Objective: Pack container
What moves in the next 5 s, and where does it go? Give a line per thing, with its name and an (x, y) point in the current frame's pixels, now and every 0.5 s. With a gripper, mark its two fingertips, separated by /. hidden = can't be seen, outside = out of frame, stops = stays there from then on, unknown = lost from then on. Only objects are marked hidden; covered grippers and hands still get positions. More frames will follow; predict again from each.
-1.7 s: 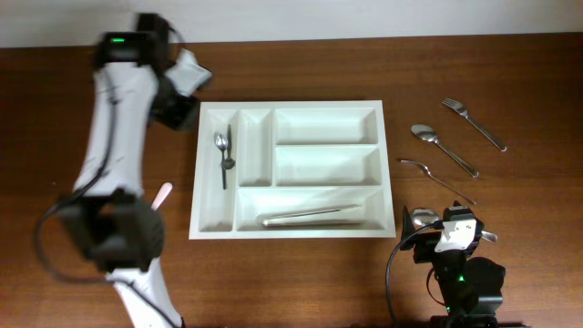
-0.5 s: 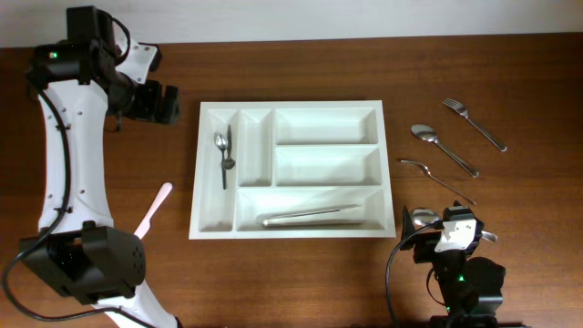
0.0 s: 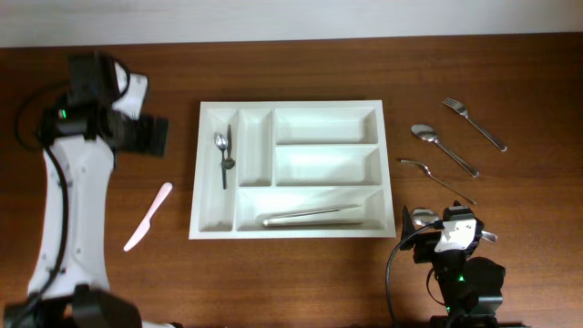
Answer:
robot's left gripper: (109, 133)/(160, 140) (77, 189)/(136, 189) (100, 213)/(152, 210) (135, 224)/(176, 219) (128, 220)/(170, 215) (122, 208)/(164, 206) (130, 215)/(170, 213) (137, 213)/(172, 211) (143, 212)/(171, 210) (150, 209)/(169, 207) (157, 207)/(162, 206)

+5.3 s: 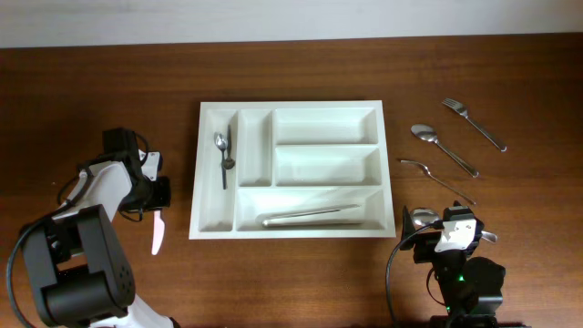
pink plastic knife: (159, 216) (157, 213) (148, 193) (153, 163) (193, 131) (237, 121) (248, 136) (253, 146) (255, 151) (253, 151) (252, 156)
robot's left gripper: (157, 207)/(161, 206) (156, 205)/(161, 204) (148, 188)/(152, 187) (139, 152)/(144, 151) (196, 113)/(201, 113) (237, 104)/(241, 104) (248, 121)/(252, 120) (258, 132)/(262, 132) (254, 135)/(258, 135) (252, 135)/(256, 135) (247, 144)/(262, 144)

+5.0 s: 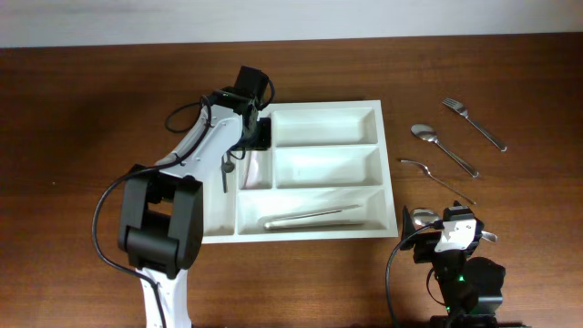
robot's left gripper: (245, 144)/(264, 144) (244, 130)/(269, 129) (202, 99)/(236, 97) (102, 97)/(142, 83) (67, 101)/(115, 80) stops
robot's right gripper: (406, 209)/(453, 203) (406, 209)/(453, 203) (406, 209)/(453, 203) (406, 209)/(453, 203) (406, 209)/(453, 203) (406, 209)/(453, 203) (416, 202)/(467, 197) (428, 211)/(483, 207) (415, 190)/(465, 188) (421, 169)/(465, 177) (448, 167)/(488, 183)

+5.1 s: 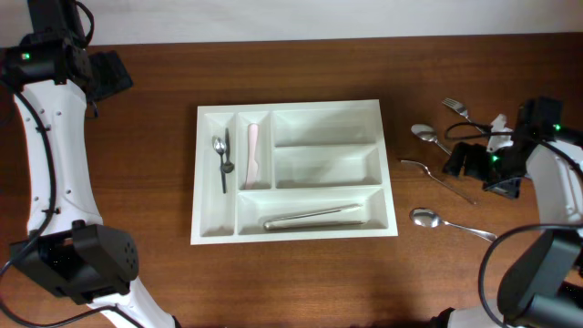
robot's right gripper: (444, 169)/(484, 185) (430, 167)/(469, 174) (430, 147)/(471, 142) (419, 164)/(457, 160) (416, 168)/(447, 166) (413, 177)/(439, 177) (418, 181)/(431, 181) (421, 177)/(434, 176) (434, 175)/(436, 175) stops

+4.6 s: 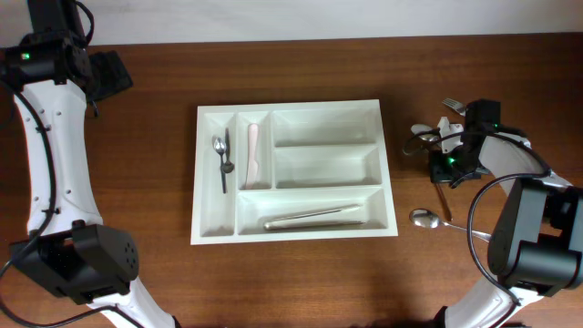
metal fork: (436, 182) (441, 173) (443, 149) (434, 140) (397, 128) (361, 125) (342, 149) (332, 162) (326, 172) (325, 177) (325, 180)
robot's right gripper: (435, 175)/(435, 175) (437, 172)/(437, 172) (440, 137)/(440, 137) (429, 134)/(429, 134) (396, 108)/(396, 108) (344, 118)/(344, 118) (330, 152)/(330, 152) (320, 163)/(320, 162) (318, 170)/(318, 166) (312, 176)/(320, 148) (320, 127)/(347, 98)

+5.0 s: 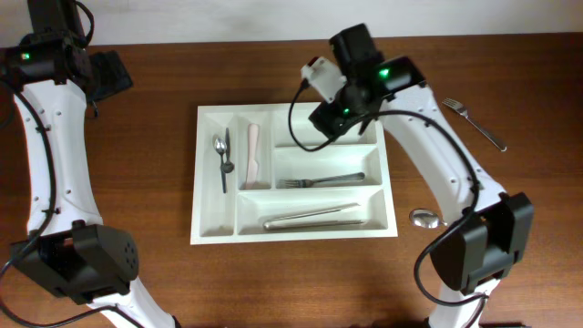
large metal spoon: hidden (444, 149) (444, 149) (444, 149) (444, 149) (444, 149) (442, 150) (437, 151) (435, 151) (432, 131) (428, 106)
robot's right gripper: (317, 127)/(342, 100) (381, 102)/(421, 96) (428, 86)/(472, 90) (421, 123)/(461, 127) (429, 138)/(466, 143) (422, 141)/(459, 139) (424, 145)/(446, 142) (433, 145)/(434, 145) (433, 145)/(434, 145) (442, 114)/(442, 114) (419, 96)/(419, 96)

